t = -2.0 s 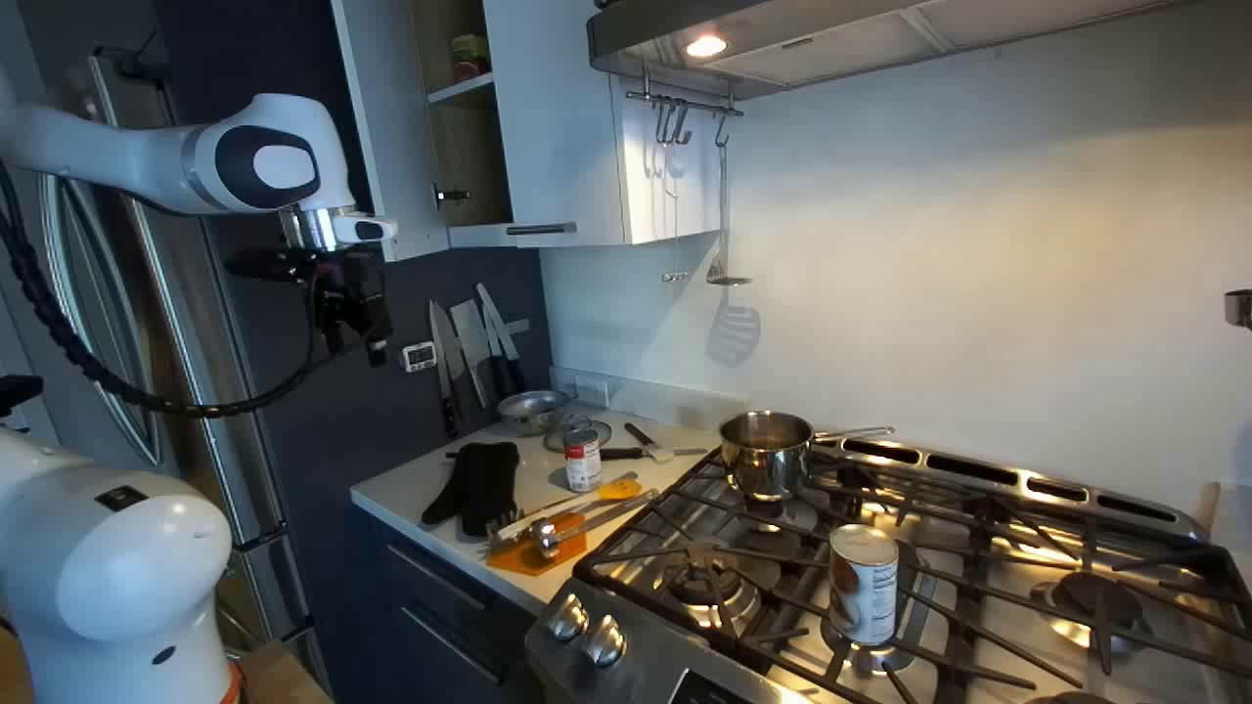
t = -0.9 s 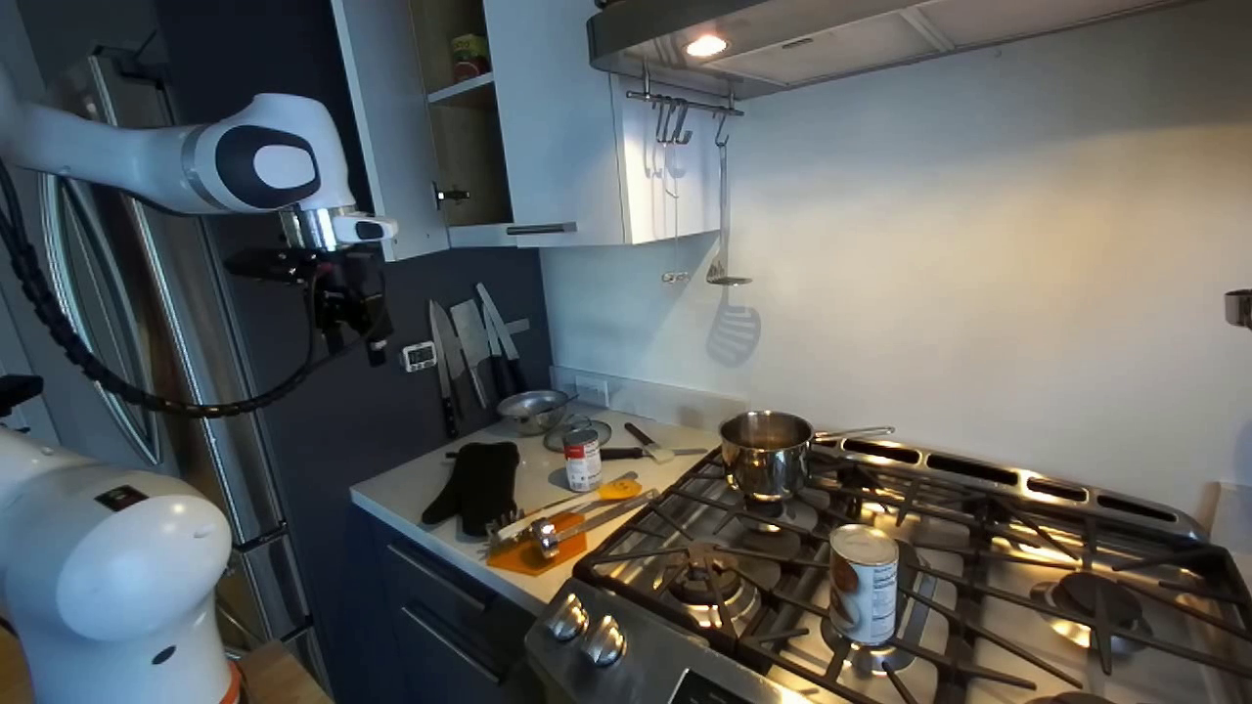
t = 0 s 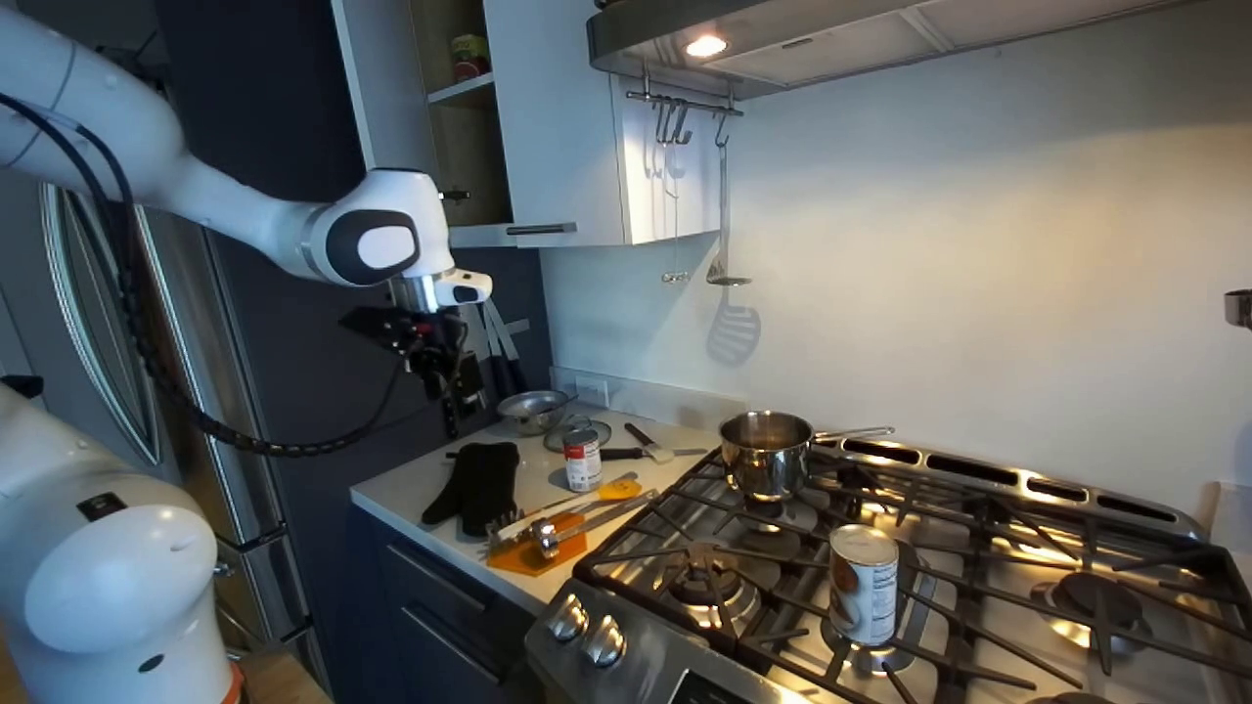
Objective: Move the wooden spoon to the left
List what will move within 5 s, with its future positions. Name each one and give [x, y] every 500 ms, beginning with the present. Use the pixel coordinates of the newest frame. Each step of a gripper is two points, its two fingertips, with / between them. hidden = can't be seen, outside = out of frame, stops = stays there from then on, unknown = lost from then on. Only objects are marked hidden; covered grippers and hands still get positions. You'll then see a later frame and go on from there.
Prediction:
gripper: [473, 416]/[440, 401] [507, 455]/[476, 438] [524, 467]/[493, 450] [525, 465]/[494, 449] [525, 465]/[494, 449] [525, 465]/[494, 449] [530, 465]/[499, 449] [555, 480]/[523, 463] [567, 488]/[536, 471] [572, 493]/[561, 486] [577, 507]/[565, 499]

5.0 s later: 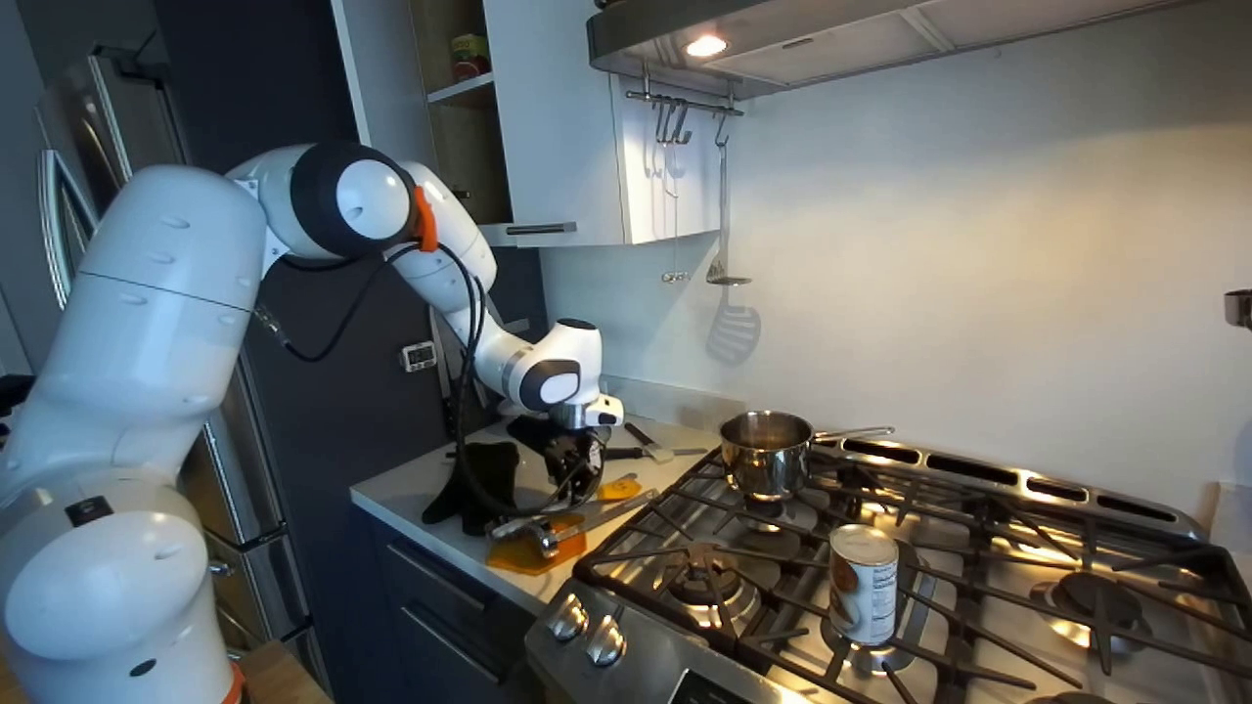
yellow spatula with wooden handle: [577, 505] [577, 505] [573, 505] [575, 500] [577, 495] [568, 473] [538, 447] [510, 442] [492, 443] [476, 442] [439, 441]
gripper: [577, 507]/[565, 499] [577, 507]/[570, 502] [580, 510]/[570, 503] [579, 515]/[573, 511] [581, 503]/[575, 499] [574, 479]/[568, 476] [544, 450]/[537, 448] [523, 441]/[515, 441] [497, 447]/[488, 448] [496, 446]/[488, 447] [442, 438]/[433, 439]

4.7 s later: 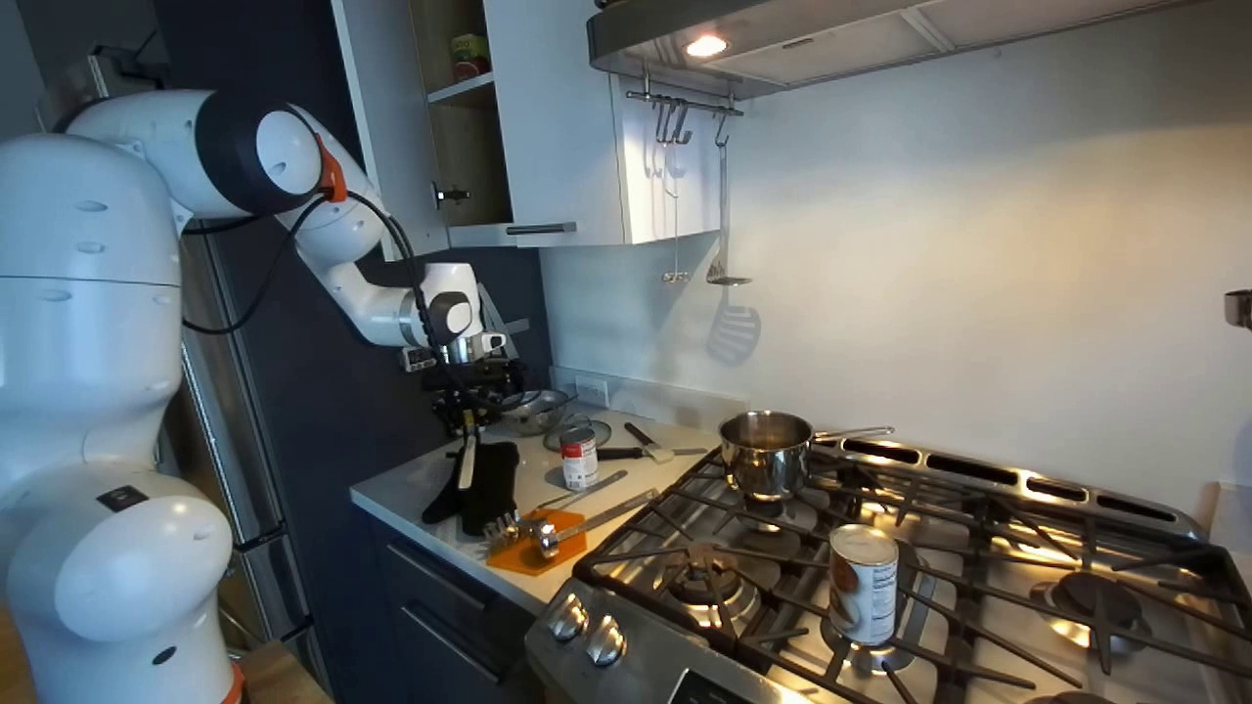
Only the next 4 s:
yellow spatula with wooden handle: [469, 440] [413, 442] [407, 461] [405, 482] [403, 497] stops
gripper: [481, 442]/[473, 444] [419, 442]/[410, 442] [419, 462]/[411, 461] [422, 471]/[407, 468] [433, 466]/[396, 458] [433, 472]/[389, 465] [431, 471]/[385, 467] [419, 454]/[373, 452] [397, 442]/[347, 443]

